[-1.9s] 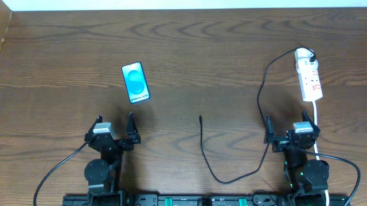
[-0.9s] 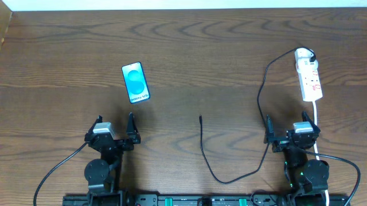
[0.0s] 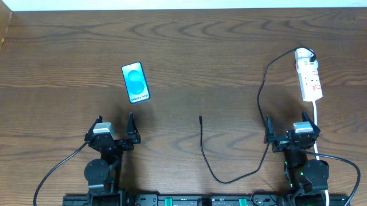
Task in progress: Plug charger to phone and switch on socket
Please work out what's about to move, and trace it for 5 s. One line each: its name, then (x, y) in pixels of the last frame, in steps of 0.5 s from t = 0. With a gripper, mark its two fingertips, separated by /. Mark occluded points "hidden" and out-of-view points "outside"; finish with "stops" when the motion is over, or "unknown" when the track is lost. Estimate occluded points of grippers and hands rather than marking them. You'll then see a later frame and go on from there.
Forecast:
robot's left gripper: (103, 117)/(132, 116) (103, 117)/(133, 116) (102, 117)/(132, 116) (90, 97)/(125, 96) (91, 64)/(123, 58) (104, 67)/(131, 61) (108, 77)/(133, 70) (113, 74)/(139, 67) (119, 77)/(143, 71) (119, 74)/(144, 68) (122, 78)/(146, 72)

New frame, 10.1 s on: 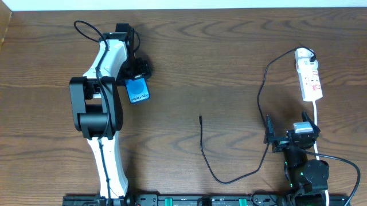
blue-screen smartphone: (136, 82) (136, 83) (136, 83) (136, 84) (136, 78) (158, 69) (178, 60) (181, 53) stops
robot's left gripper: (125, 84)/(145, 79) (126, 84)/(144, 79) (127, 84)/(144, 79) (127, 84)/(144, 79) (125, 78)/(143, 73) (153, 70)/(166, 58) (176, 65)/(180, 45) (180, 62)/(181, 39) stops

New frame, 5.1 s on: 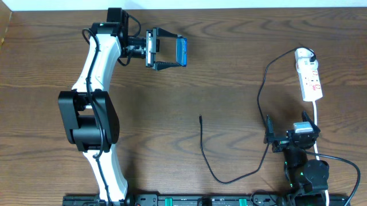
blue-screen smartphone: (181, 51) (175, 52) (168, 53) (166, 52) (166, 50) (167, 51) (176, 55) (186, 59) (194, 61) stops
robot's left gripper: (180, 61)/(181, 39) (173, 67)/(178, 46) (166, 60)/(172, 41) (166, 58)/(172, 40) (165, 57)/(172, 38) (164, 58)/(170, 39) (169, 62)/(176, 44) (184, 67)/(189, 48) (193, 70)/(197, 50) (191, 70)/(195, 50) (189, 70)/(192, 50)
robot's right gripper: (268, 116)/(301, 112) (268, 116)/(301, 112) (281, 107)/(318, 106) (307, 98)/(350, 104) (272, 54)/(309, 49) (222, 53)/(241, 54) (203, 58)/(216, 60) (193, 61)/(205, 62) (189, 63)/(201, 63) stops

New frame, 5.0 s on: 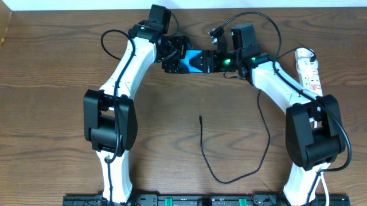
blue-screen smartphone: (192, 61) (192, 62) (200, 57) (221, 35) (215, 21) (206, 17) (207, 14) (205, 12) (186, 14) (155, 17) (142, 22)
robot's left gripper: (189, 70)/(192, 50) (189, 70)/(192, 50) (190, 66)/(194, 47) (190, 46)/(196, 25) (193, 20)/outside (196, 11)/outside (197, 4)/(197, 3) (196, 4)/(197, 3) outside (149, 5)/(149, 4) (137, 6)/(137, 5)
robot's right gripper: (190, 62)/(199, 62) (192, 63)/(194, 63) (198, 61)/(198, 61) (228, 36)/(228, 36) (214, 19)/(214, 19) (210, 20)/(210, 20) (210, 16)/(210, 16) (211, 4)/(206, 28) (224, 11)/(221, 30) (204, 40)/(208, 56) (188, 95)/(209, 101)

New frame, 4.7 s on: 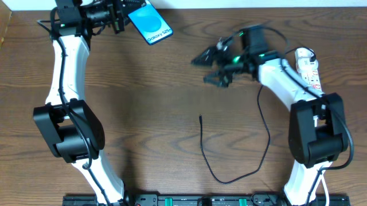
blue-screen smartphone: (148, 21) (138, 23) (138, 24) (138, 24) (138, 24) (138, 27) (138, 28) (146, 30) (149, 31) (151, 32) (153, 32)
black charger cable: (265, 123) (265, 123) (265, 123) (264, 123) (264, 122) (256, 118) (251, 115) (248, 113) (244, 112) stops
robot's left gripper: (145, 7)/(145, 6) (135, 6)/(135, 5) (136, 7)/(136, 6) (136, 7)/(136, 6) (136, 7)/(136, 6) (136, 6)/(136, 5) (137, 7)/(137, 7) (148, 10)/(148, 10) (149, 11)/(149, 10) (153, 11)/(153, 11) (156, 12)/(156, 11)
robot's right gripper: (191, 67)/(204, 82) (187, 106)/(211, 107) (189, 123)/(211, 122) (203, 125)/(204, 125) (195, 120)/(195, 120) (177, 89)/(177, 89) (172, 85)/(172, 85) (170, 81)/(170, 81) (167, 72)/(167, 72) stops

